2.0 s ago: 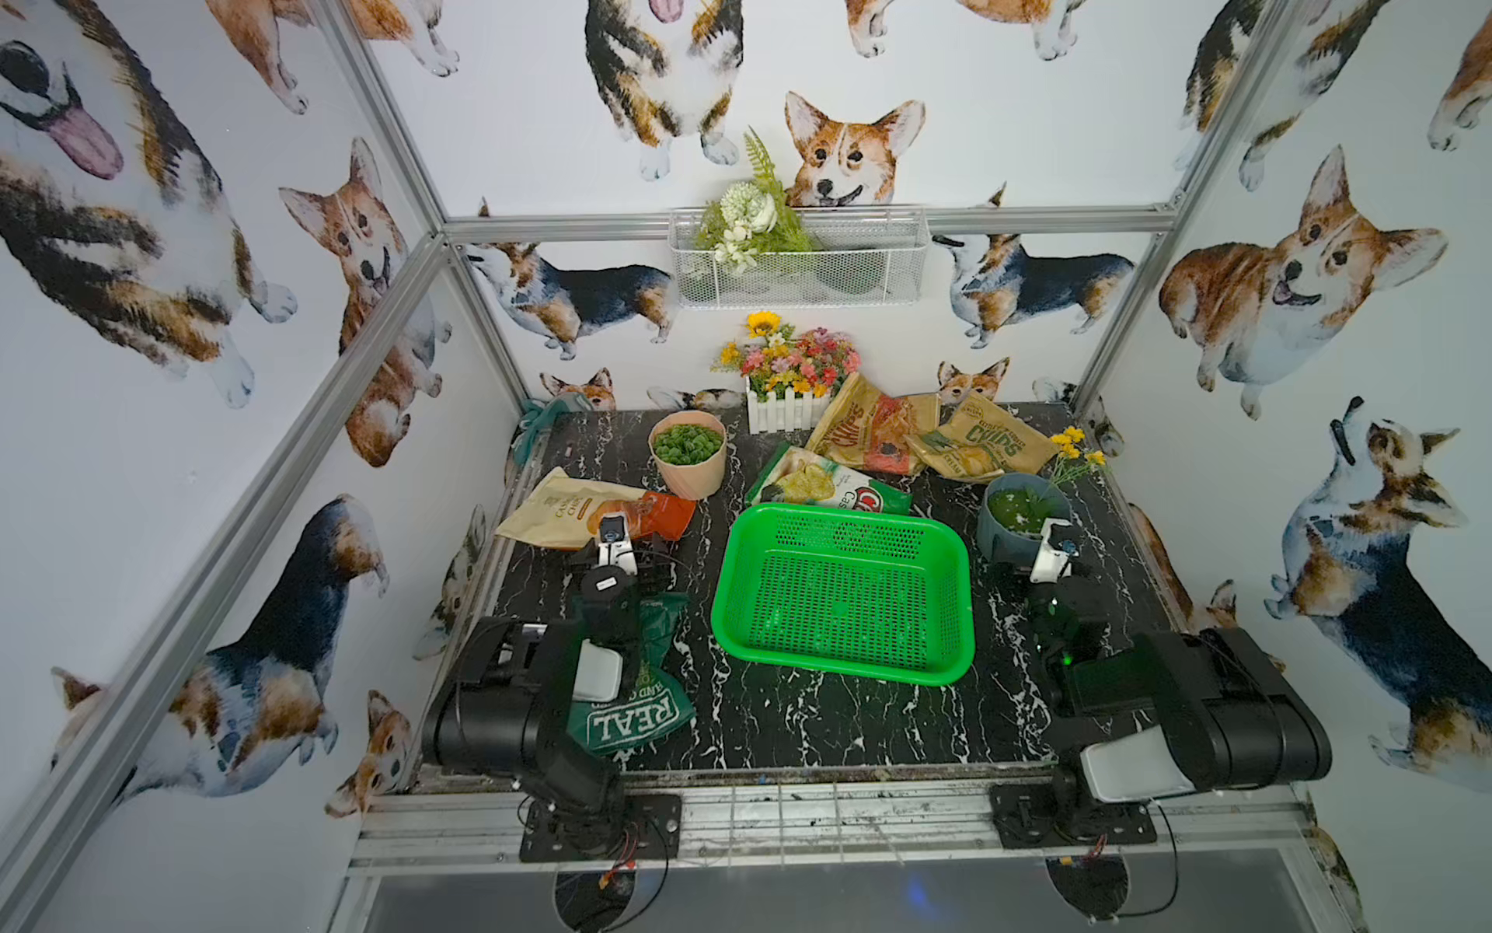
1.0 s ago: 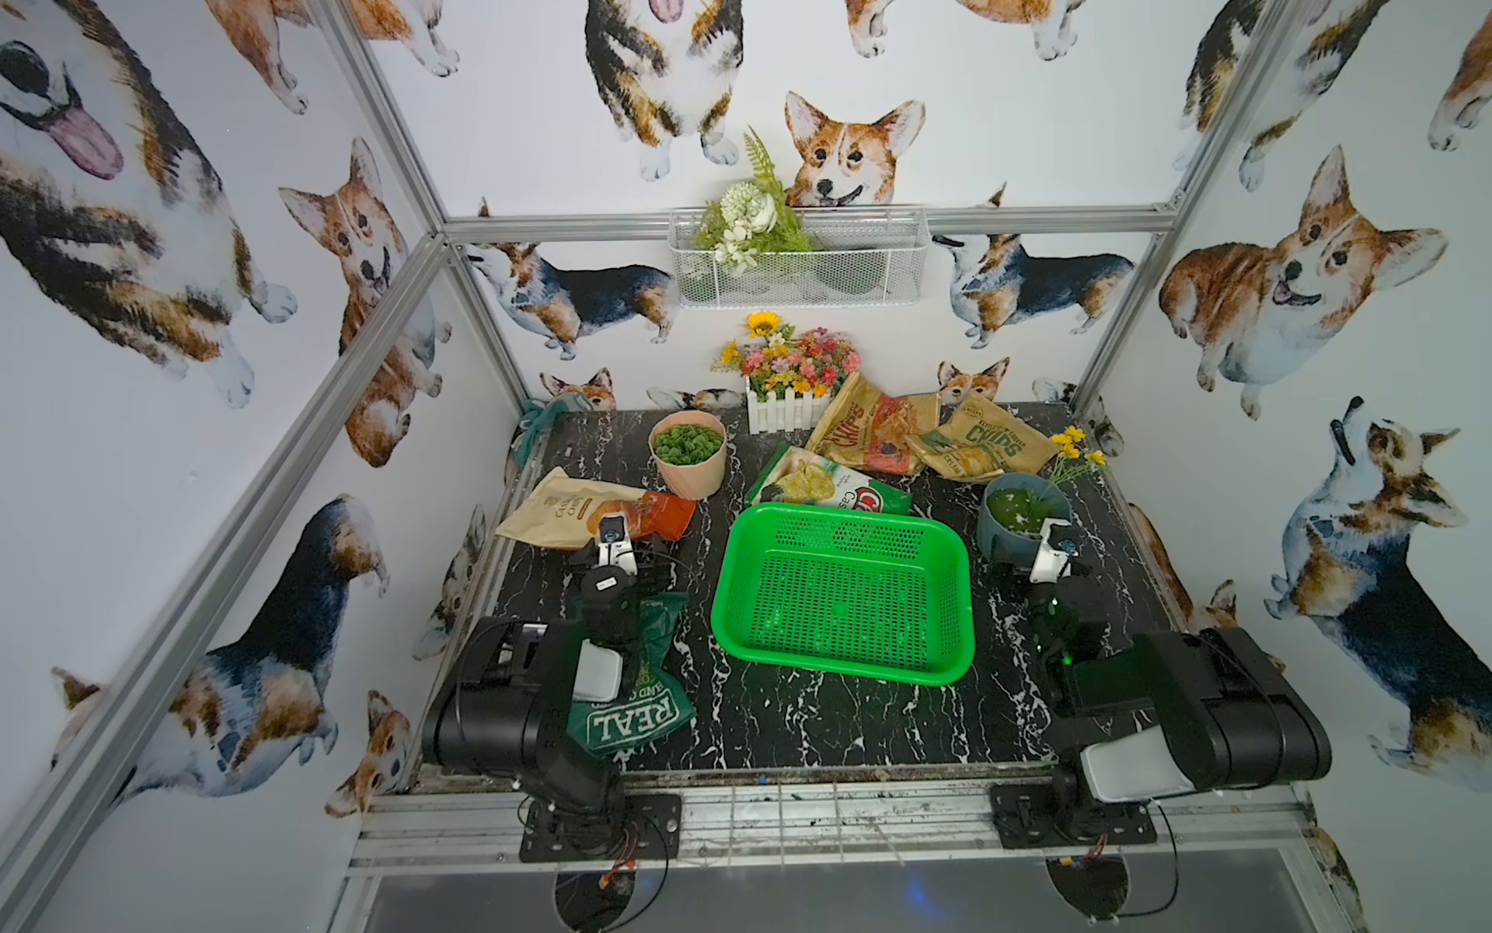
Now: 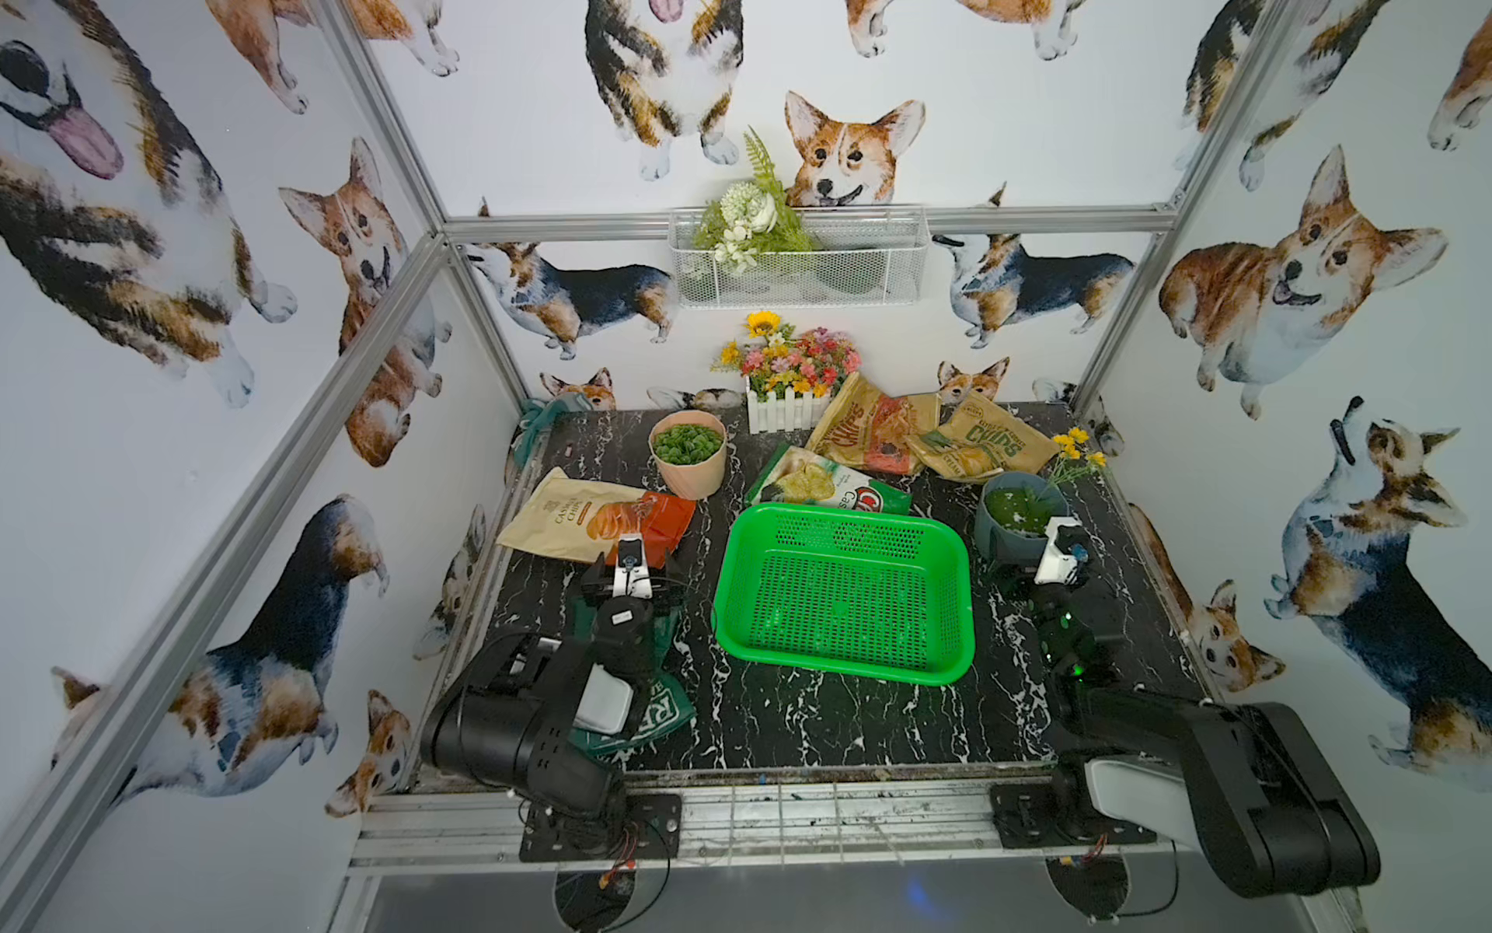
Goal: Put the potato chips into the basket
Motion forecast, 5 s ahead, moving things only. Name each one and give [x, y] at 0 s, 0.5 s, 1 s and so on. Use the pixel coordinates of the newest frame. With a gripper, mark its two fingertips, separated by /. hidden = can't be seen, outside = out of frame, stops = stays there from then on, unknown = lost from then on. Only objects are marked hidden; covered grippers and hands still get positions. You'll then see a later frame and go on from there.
cream and orange chip bag: [597, 520] [597, 520] [600, 520] [601, 520] [601, 520] [608, 507] [573, 501] [630, 488] [755, 527] [813, 525] [857, 555]
robot's left gripper: [606, 556]/[665, 552] [607, 522]/[671, 515] [539, 523]/[581, 491] [569, 561]/[585, 521] [569, 572]/[582, 535] [571, 526]/[571, 526] [541, 485]/[542, 484] [607, 456]/[608, 455] [775, 492]/[776, 490] [821, 487]/[821, 486] [860, 520]/[860, 519]
robot's right gripper: [994, 529]/[1050, 528] [989, 487]/[1033, 490] [849, 453]/[885, 446] [833, 426]/[869, 419] [836, 438]/[872, 433] [848, 430]/[885, 425] [853, 428]/[891, 423] [873, 414]/[911, 410] [902, 409]/[940, 409] [928, 405]/[970, 405] [935, 412]/[978, 410]

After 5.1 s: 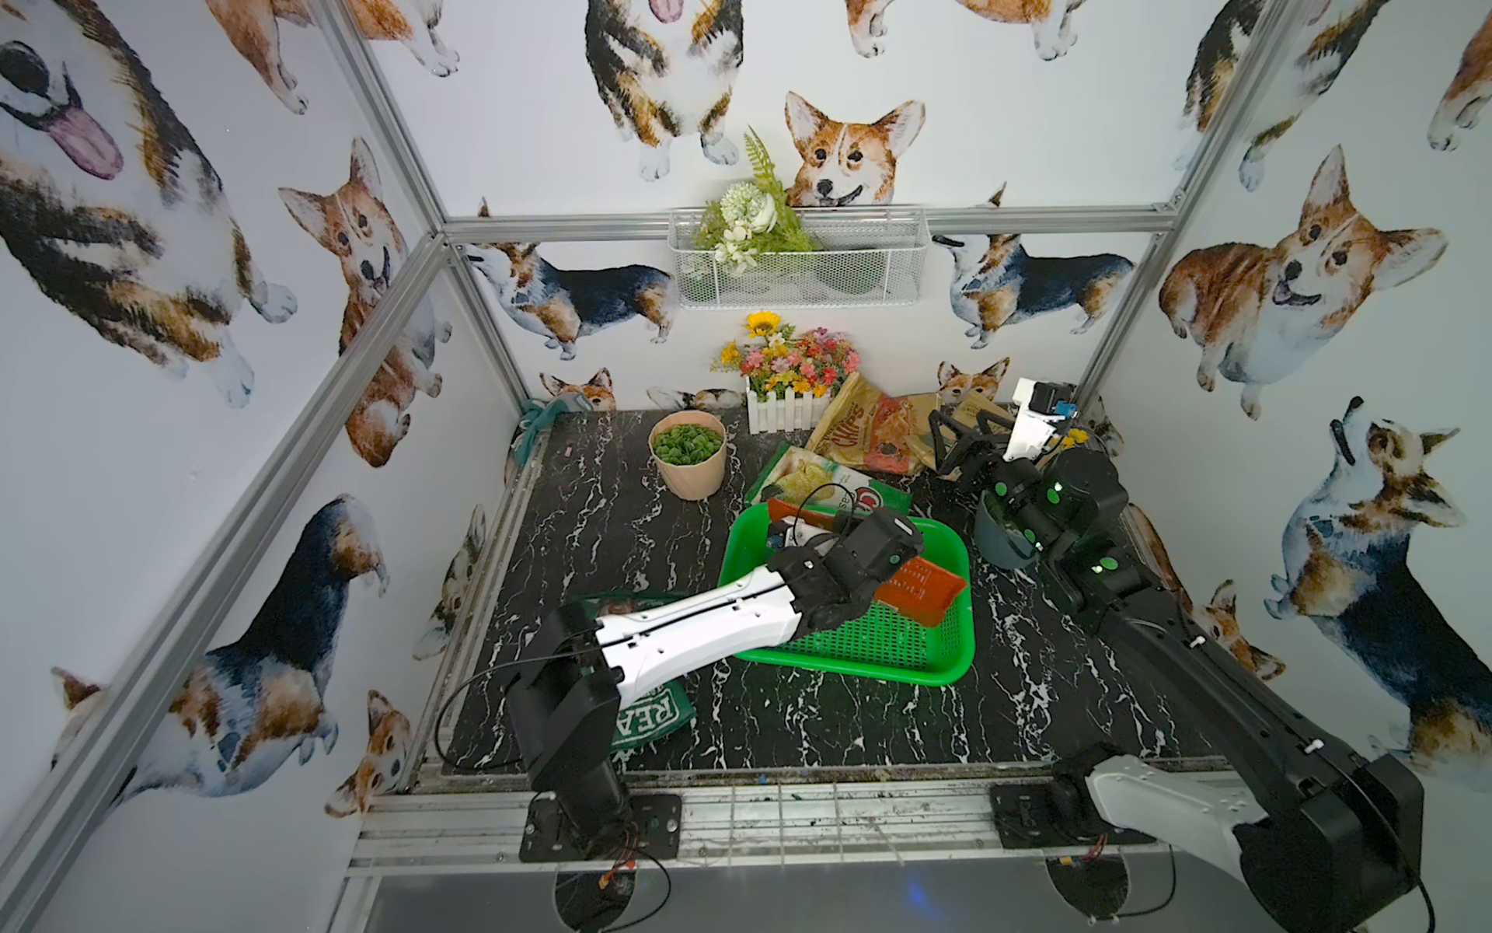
cream and orange chip bag: [863, 560] [846, 543] [851, 563] [844, 601] stops
robot's left gripper: [864, 529]/[864, 527] [843, 517]/[843, 515] [847, 546]/[849, 532] [788, 512]/[793, 471] [635, 481]/[652, 450] [650, 545]/[674, 512] [651, 517]/[678, 486] [704, 491]/[737, 472] [710, 500]/[745, 483] [706, 508]/[741, 491] [700, 507]/[735, 490]
robot's right gripper: [935, 414]/[978, 412] [934, 417]/[979, 415] [928, 421]/[971, 420] [890, 440]/[920, 440] [833, 571]/[852, 569] [830, 629]/[858, 619] [830, 524]/[863, 518] [878, 437]/[919, 432] [914, 454]/[950, 445] [923, 453]/[936, 449] [931, 409]/[931, 409]

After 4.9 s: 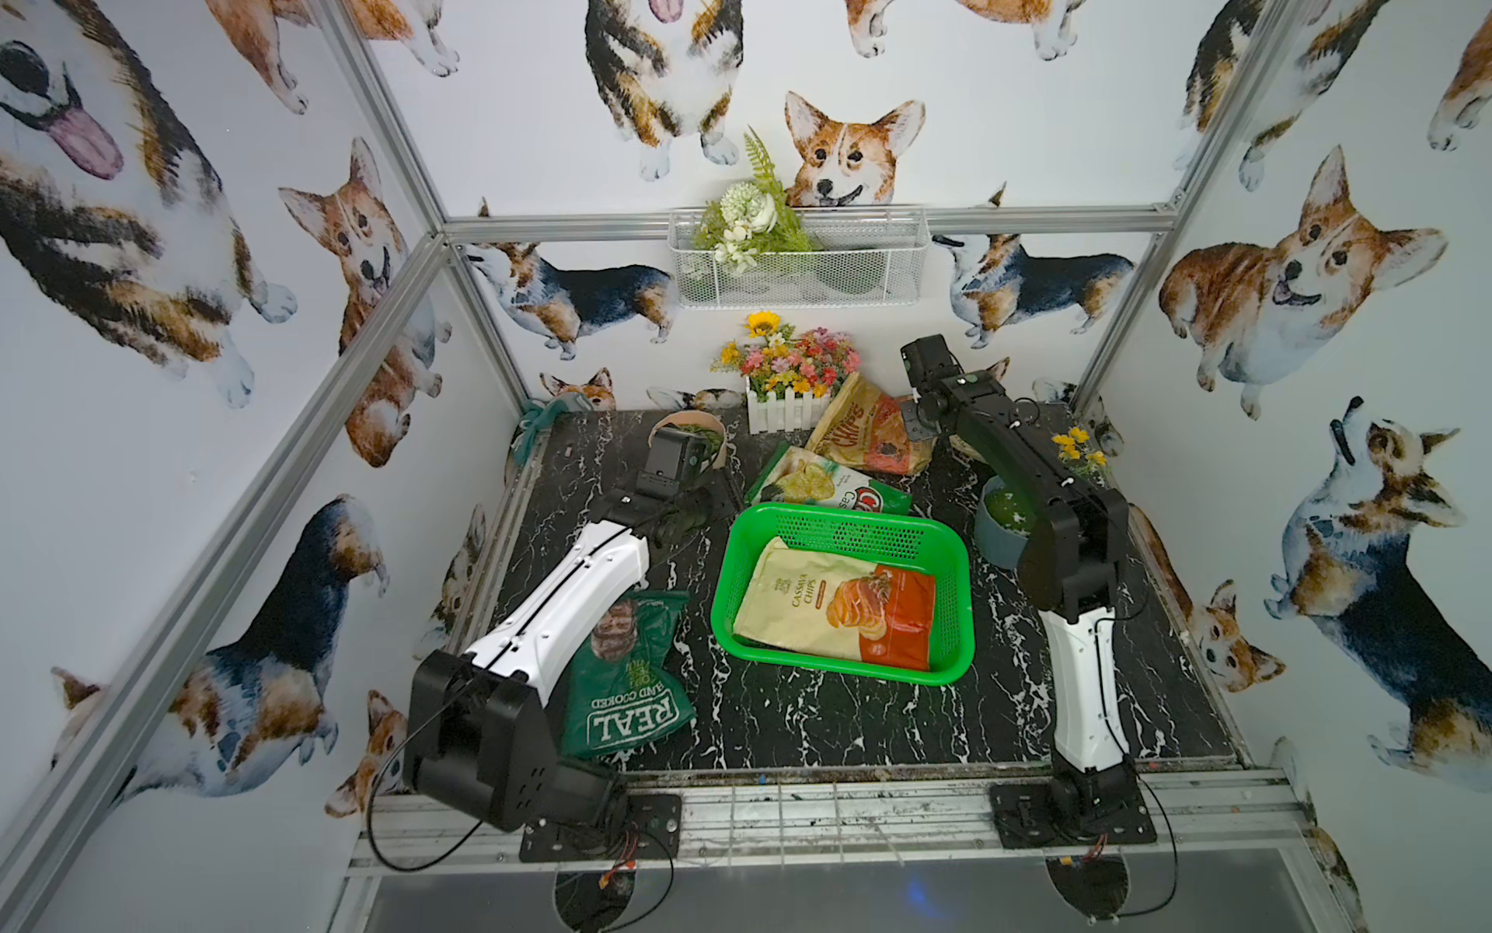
tan chip bag with green lettering: [988, 427] [951, 429] [874, 427] [921, 504] [937, 571] [937, 583] [888, 597] [877, 599] [860, 592] [839, 590] [842, 591]
robot's left gripper: [702, 507]/[737, 489] [692, 512]/[727, 494] [680, 513]/[715, 495] [655, 489]/[695, 474] [646, 492]/[688, 479] [592, 510]/[638, 498] [583, 521]/[631, 511] [582, 520]/[631, 512] [570, 522]/[621, 512] stops
robot's right gripper: [932, 417]/[932, 417] [918, 398]/[918, 398] [925, 378]/[926, 378] [953, 451]/[953, 451] [952, 525]/[952, 526] [941, 528]/[942, 529] [878, 544]/[879, 544] [833, 541]/[833, 542] [847, 531]/[847, 532] [859, 479]/[867, 500] [890, 553]/[903, 561]

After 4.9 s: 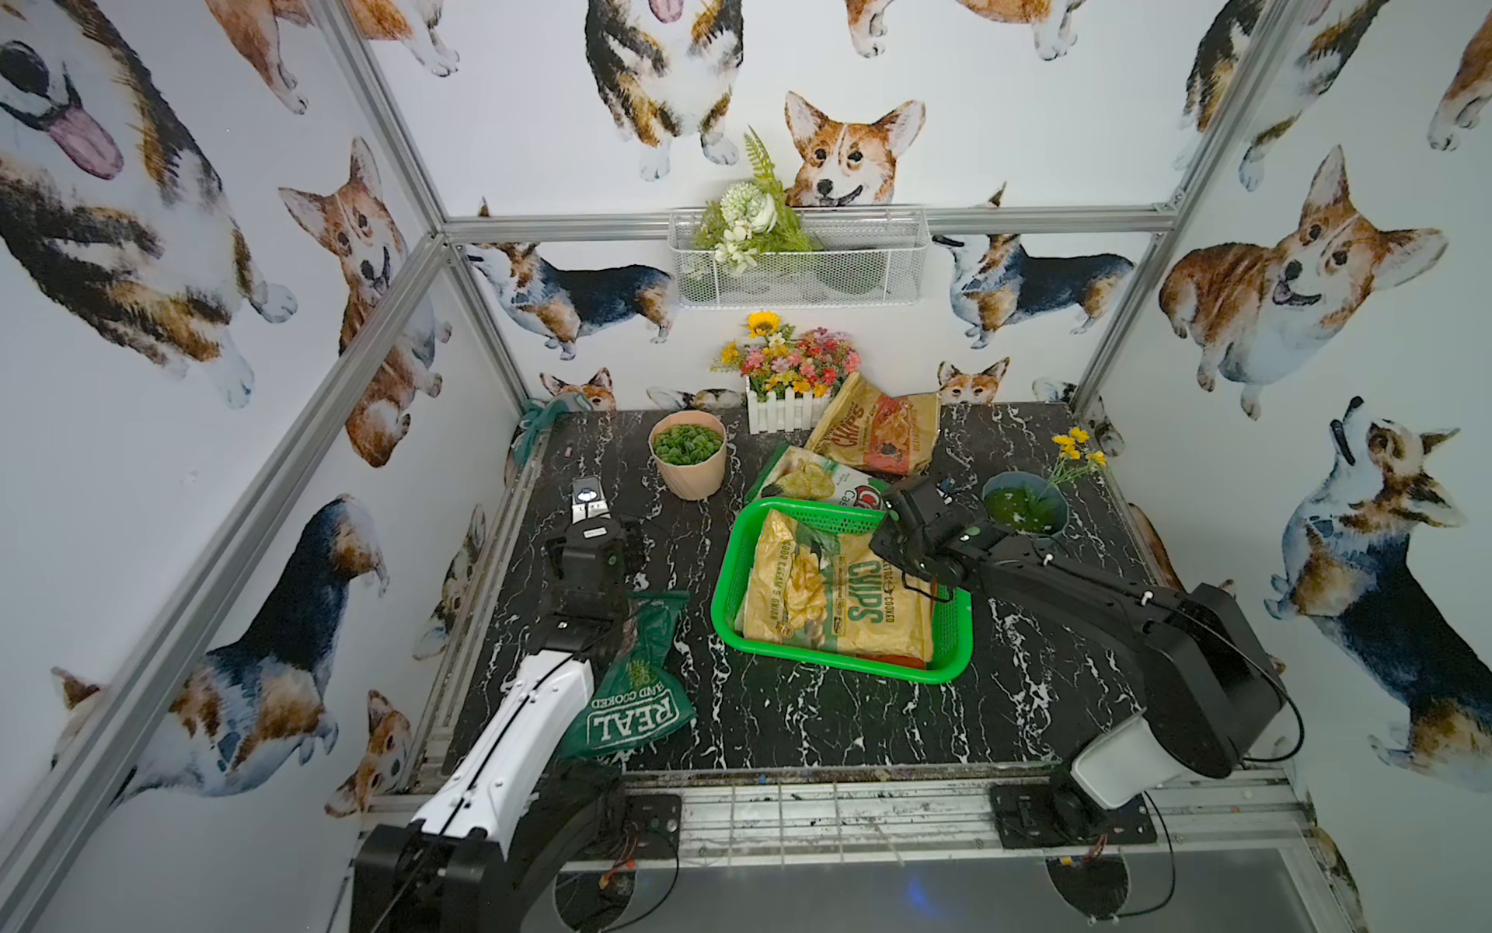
dark green REAL chip bag: [627, 674] [627, 674] [627, 674] [627, 674] [627, 674] [625, 674] [608, 639] [645, 564] [781, 557] [811, 581] [823, 588]
robot's left gripper: [570, 526]/[620, 516] [573, 527]/[623, 519] [578, 529]/[627, 522] [584, 533]/[630, 515] [543, 624]/[575, 579] [567, 643]/[589, 609] [571, 596]/[572, 595] [605, 506]/[607, 504] [780, 495]/[783, 496] [827, 519]/[828, 520] [836, 523]/[861, 547]
robot's right gripper: [880, 536]/[893, 544] [930, 563]/[943, 573] [827, 578]/[860, 584] [811, 545]/[845, 548] [692, 563]/[715, 558] [696, 572]/[715, 566] [744, 555]/[761, 552] [792, 476]/[806, 477] [865, 433]/[880, 435] [883, 431]/[899, 434] [883, 443]/[899, 445]

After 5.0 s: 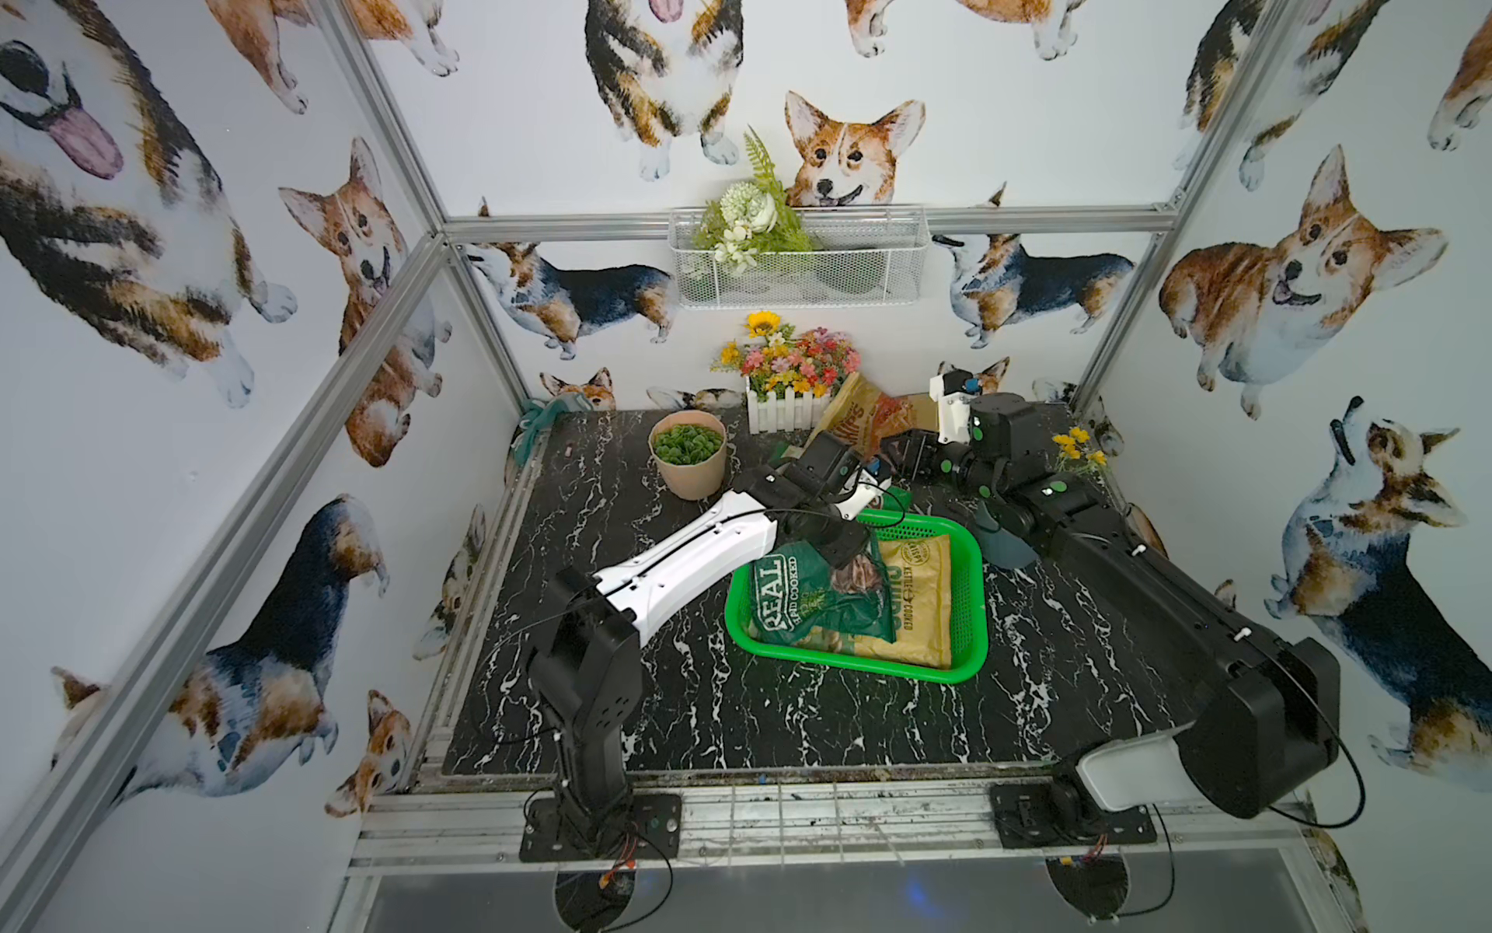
robot's left gripper: [836, 523]/[861, 547] [792, 530]/[816, 534] [774, 559]/[798, 556] [789, 522]/[814, 520] [763, 583]/[789, 582] [766, 532]/[793, 532] [739, 496]/[770, 500] [714, 492]/[746, 496] [721, 497]/[753, 498] [720, 502]/[752, 503] [718, 508]/[751, 508]
robot's right gripper: [883, 443]/[899, 445] [843, 557]/[855, 557] [857, 603]/[874, 603] [840, 571]/[860, 572] [825, 563]/[843, 566] [855, 476]/[877, 482] [882, 446]/[906, 453] [913, 436]/[933, 443] [916, 443]/[935, 450] [920, 462]/[937, 469] [927, 466]/[928, 466]

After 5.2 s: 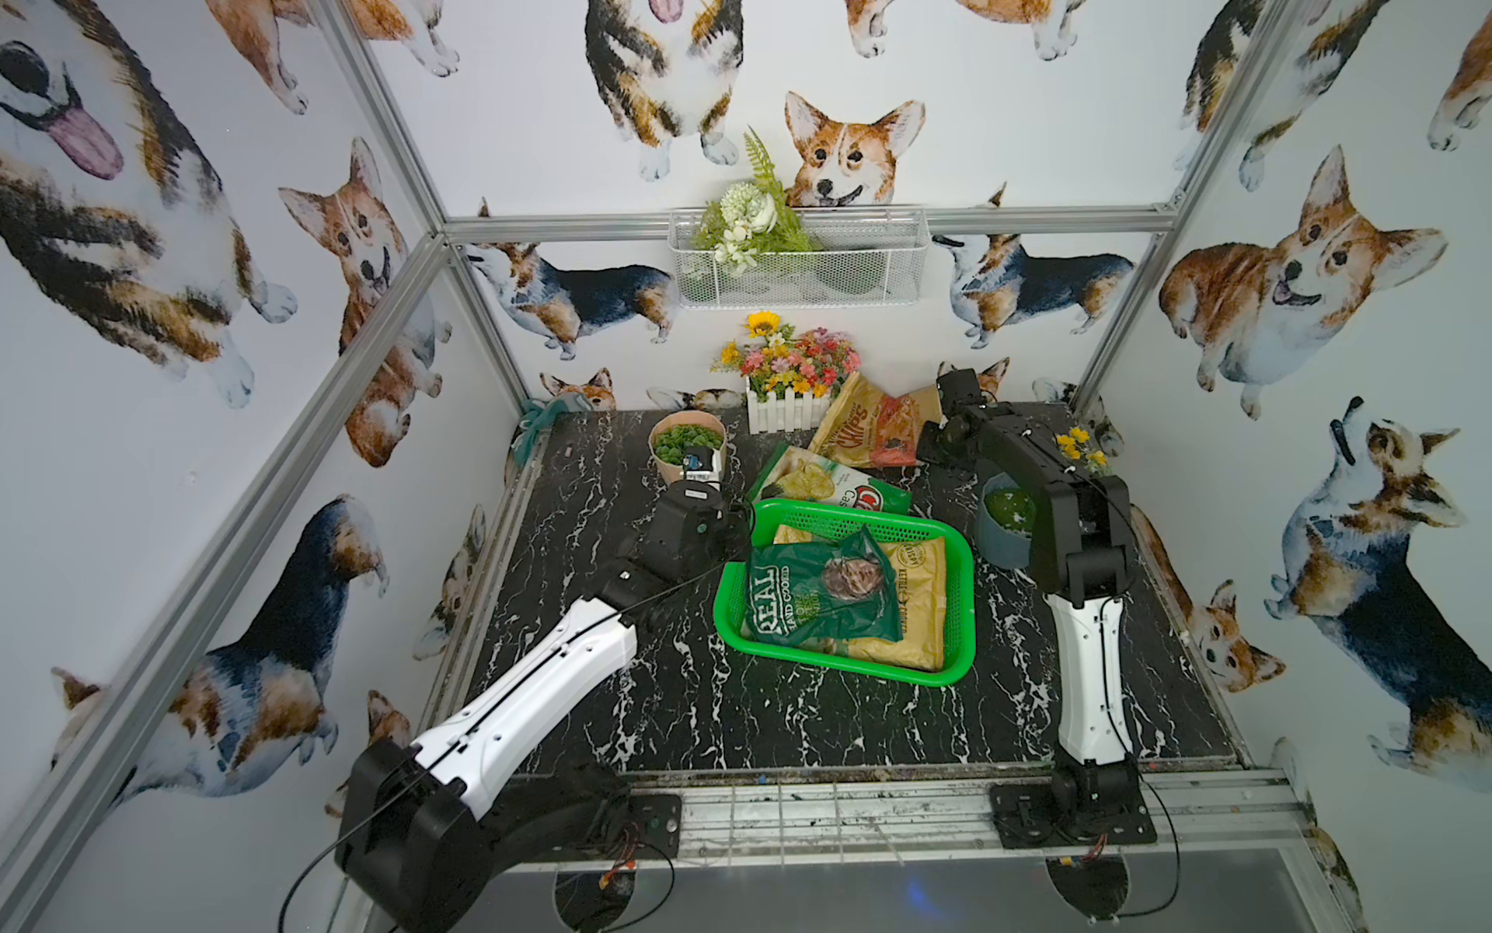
tan chip bag with red stripe: [879, 425] [961, 406] [809, 497] [824, 575] [833, 578] [839, 581] stops
robot's left gripper: [715, 508]/[748, 507] [711, 506]/[744, 505] [648, 484]/[684, 476] [631, 494]/[666, 484] [738, 514]/[767, 510] [777, 579]/[806, 578] [757, 596]/[787, 594] [759, 573]/[788, 571] [781, 555]/[808, 551] [785, 506]/[813, 503] [750, 477]/[783, 478]
robot's right gripper: [931, 453]/[933, 454] [922, 365]/[923, 366] [866, 480]/[867, 480] [893, 624]/[894, 624] [915, 620]/[929, 619] [878, 590]/[898, 590] [886, 634]/[905, 635] [874, 594]/[892, 595] [843, 576]/[860, 578] [834, 481]/[855, 482] [838, 464]/[860, 465]

